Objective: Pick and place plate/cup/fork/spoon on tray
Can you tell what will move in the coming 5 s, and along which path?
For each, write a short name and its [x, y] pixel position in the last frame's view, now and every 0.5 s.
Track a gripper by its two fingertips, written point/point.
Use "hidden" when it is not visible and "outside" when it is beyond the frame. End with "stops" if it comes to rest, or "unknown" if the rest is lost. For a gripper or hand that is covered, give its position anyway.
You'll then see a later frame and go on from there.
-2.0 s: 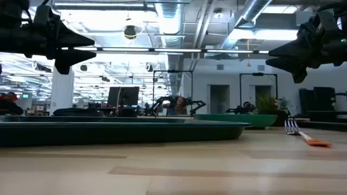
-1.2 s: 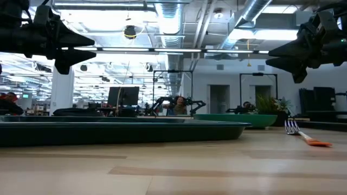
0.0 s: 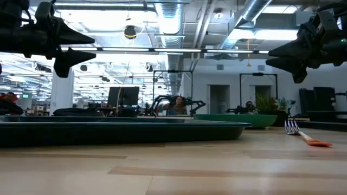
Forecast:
robot's left gripper: [96, 55]/[94, 42] [94, 60]/[96, 46] [94, 43]/[92, 27] outside outside outside outside outside outside outside [39, 31]/[39, 31]
robot's right gripper: [269, 58]/[266, 67] [268, 53]/[266, 62] [267, 21]/[264, 35] [230, 21]/[232, 27] [245, 41]/[244, 48] [242, 38]/[242, 44] [233, 43]/[233, 49] [232, 42]/[233, 49] [232, 42]/[233, 49] [227, 37]/[228, 44] [218, 27]/[219, 36]

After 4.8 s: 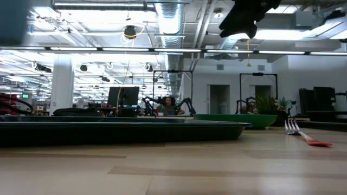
blue cup: [9, 19] [27, 63] [38, 94] [34, 101] [33, 101] stops
robot's left gripper: outside [38, 58]/[38, 58] [18, 85]/[18, 85] [19, 86]/[19, 86] [16, 86]/[24, 87] [13, 85]/[33, 87] [24, 70]/[46, 71] [71, 43]/[89, 35] [90, 33]/[106, 21] stops
robot's right gripper: [219, 29]/[220, 37] [219, 28]/[220, 36] [219, 28]/[220, 36] [219, 28]/[220, 36] [219, 28]/[220, 36] [219, 28]/[220, 36] [218, 31]/[221, 39] [262, 89]/[274, 92] [264, 110]/[276, 114] [270, 118]/[280, 121] [274, 120]/[274, 121]

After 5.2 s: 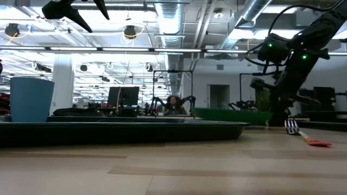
green plate: [233, 118] [192, 56] [133, 54] [77, 64] [50, 95] [47, 105] [47, 108] [47, 112] [47, 112] [46, 115] [46, 115]
robot's right gripper: [268, 117]/[268, 117] [223, 75]/[223, 75] [187, 85]/[187, 85] [131, 82]/[131, 83] [112, 100]/[113, 101] [113, 105]/[114, 105] [114, 104]/[116, 105] [113, 103]/[115, 105] [111, 102]/[116, 105] [111, 103]/[122, 109] [192, 58]/[203, 62]

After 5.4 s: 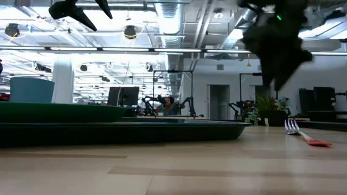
fork with orange handle: [305, 135] [305, 135] [305, 135] [297, 126] [254, 78] [205, 57] [158, 84] [146, 113] [151, 123] [153, 125] [154, 126]
robot's right gripper: [267, 88]/[279, 91] [285, 104]/[298, 110] [282, 119]/[294, 124] [287, 129]/[289, 129] [270, 102]/[270, 102] [189, 50]/[189, 50] [148, 87]/[148, 87] [141, 109]/[141, 109] [148, 120]/[149, 121] [148, 121]/[152, 125] [158, 102]/[164, 108]

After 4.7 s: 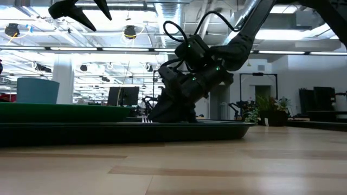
spoon with orange handle: hidden hidden hidden hidden hidden hidden [225, 60] [198, 103] [187, 113] [192, 116] [192, 119]
robot's right gripper: [148, 119]/[154, 125] [185, 89]/[191, 96] [320, 108]/[331, 106] outside outside outside [209, 61]/[209, 62] [181, 97]/[181, 98] [175, 111]/[175, 111] [180, 116]/[182, 120] [181, 118]/[184, 123]

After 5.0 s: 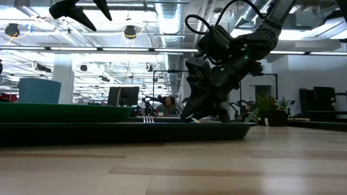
spoon with orange handle: [192, 119] [185, 127] stops
robot's left gripper: [97, 31]/[110, 22] [97, 31]/[110, 22] [97, 31]/[110, 22] [99, 29]/[111, 20] [102, 8]/outside [97, 25]/[89, 4] [87, 42]/[73, 23] [91, 45]/[81, 30] [92, 46]/[84, 31] [93, 47]/[85, 33] [93, 48]/[86, 34]
robot's right gripper: [181, 118]/[184, 123] [179, 115]/[186, 125] [177, 91]/[183, 103] [211, 4]/[210, 18] outside/[240, 4] outside/[267, 3] [278, 9]/[263, 21] [275, 7]/[262, 20] outside/[276, 4] [288, 18]/[277, 28] [307, 27]/[289, 38]

